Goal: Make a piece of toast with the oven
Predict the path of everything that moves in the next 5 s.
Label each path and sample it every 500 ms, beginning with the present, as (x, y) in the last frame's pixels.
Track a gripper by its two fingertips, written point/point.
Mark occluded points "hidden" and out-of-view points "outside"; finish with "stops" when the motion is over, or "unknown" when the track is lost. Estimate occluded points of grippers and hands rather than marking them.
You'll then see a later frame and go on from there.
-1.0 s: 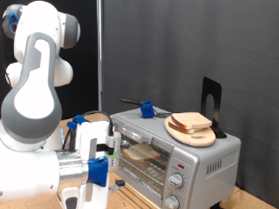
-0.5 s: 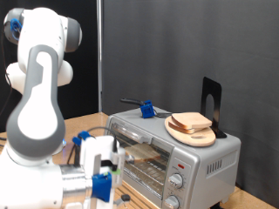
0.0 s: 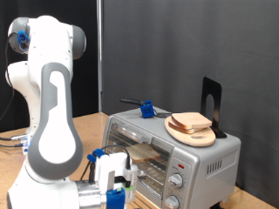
gripper: (140, 207)/(144, 178) outside/(150, 187) outside/(161, 191) outside/(168, 190) outside/(172, 191) outside/(173, 194) outside/(172, 206) outside/(172, 206) (172, 207)/(172, 205) (173, 207)/(172, 203) (175, 194)/(174, 192)

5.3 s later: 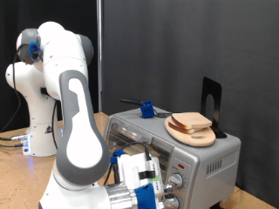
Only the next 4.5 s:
gripper: (171, 194)/(171, 191) (162, 206)/(162, 192) outside/(163, 186) outside/(166, 187) outside/(168, 189) outside/(172, 196) (172, 207)/(172, 204) (172, 206)/(172, 202) stops

